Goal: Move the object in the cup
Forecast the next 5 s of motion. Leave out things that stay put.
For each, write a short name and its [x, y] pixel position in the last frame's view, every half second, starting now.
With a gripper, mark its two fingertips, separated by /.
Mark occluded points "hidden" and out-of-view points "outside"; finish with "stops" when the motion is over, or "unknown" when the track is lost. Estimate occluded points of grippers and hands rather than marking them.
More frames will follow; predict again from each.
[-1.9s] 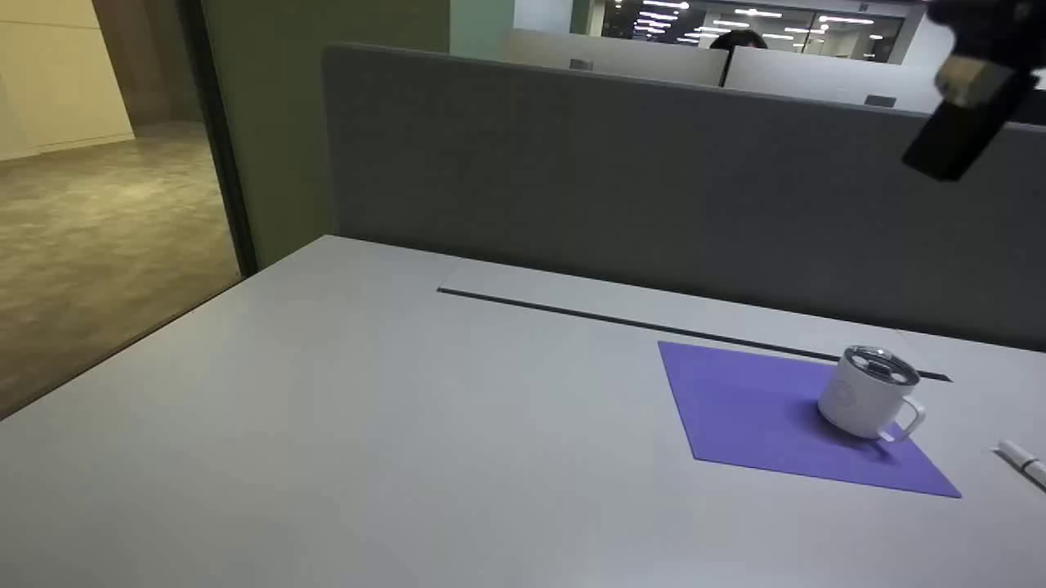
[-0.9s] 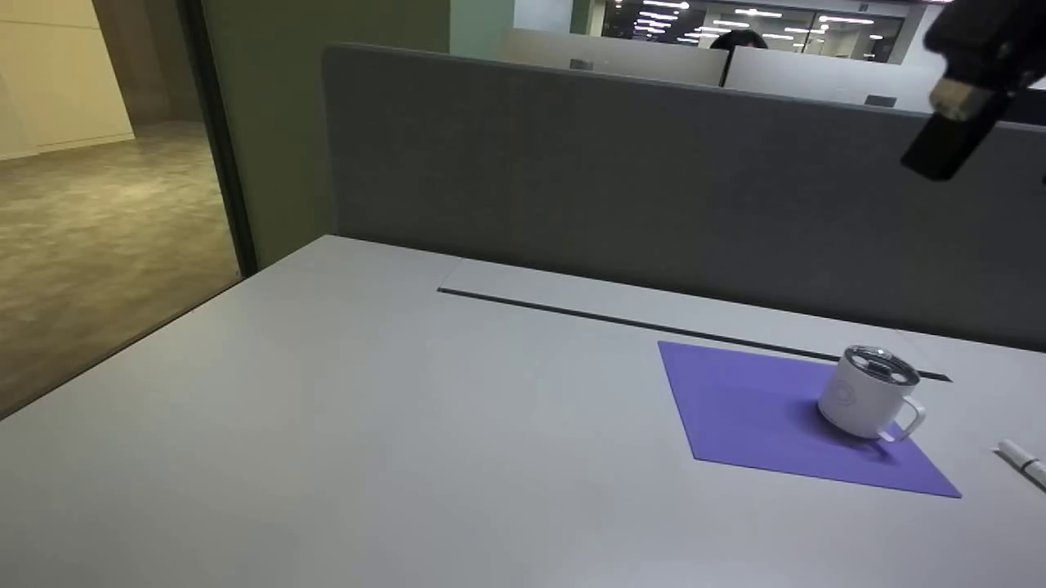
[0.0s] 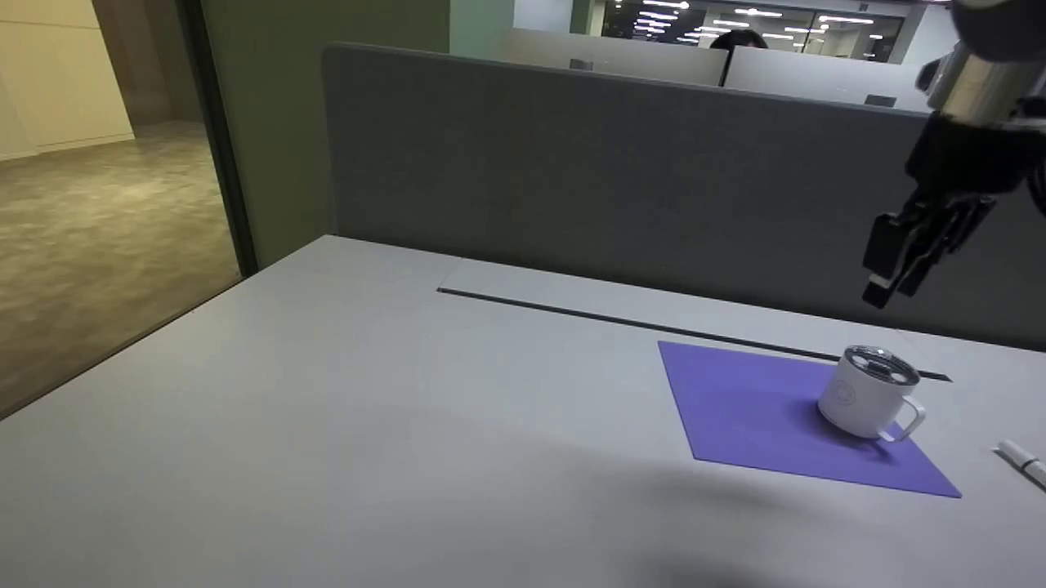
black robot gripper: [871, 302]/[878, 304] [881, 316]/[887, 317] [887, 325]/[892, 325] [894, 326]/[899, 326] [912, 338]/[917, 338] [901, 356]/[906, 355] [885, 367]/[890, 365] [870, 364]/[875, 363] [862, 363]/[867, 361] [867, 365]/[872, 363] [872, 368]/[877, 366]

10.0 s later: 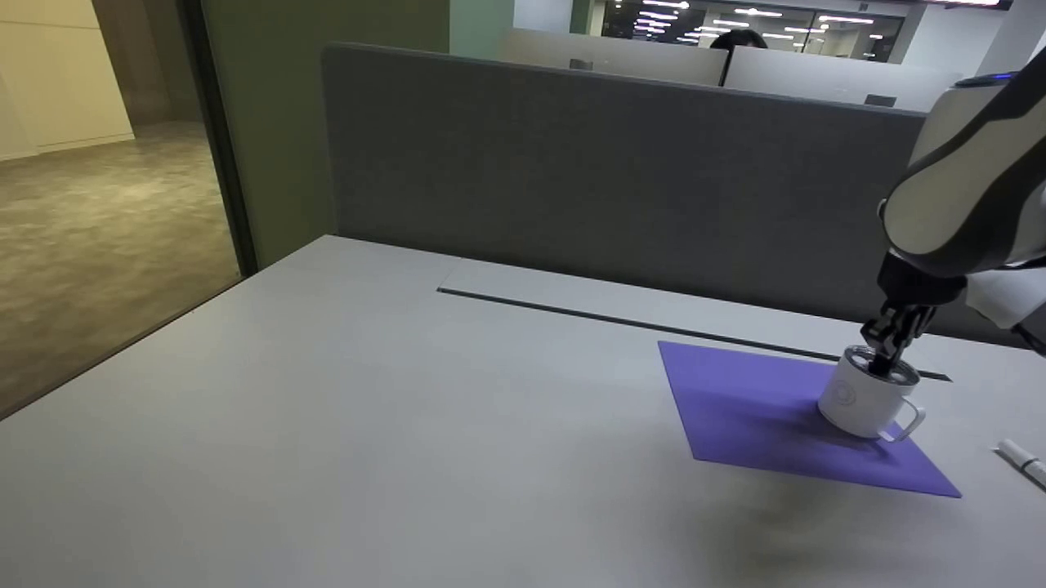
black robot gripper: [878, 371]/[883, 369] [875, 368]/[879, 366] [873, 369]/[878, 367] [873, 368]/[878, 366] [870, 368]/[875, 367] [871, 369]/[876, 367] [886, 366]/[891, 364] [893, 362]/[898, 361] [874, 359]/[879, 358] [859, 343]/[864, 341] [860, 328]/[865, 327]

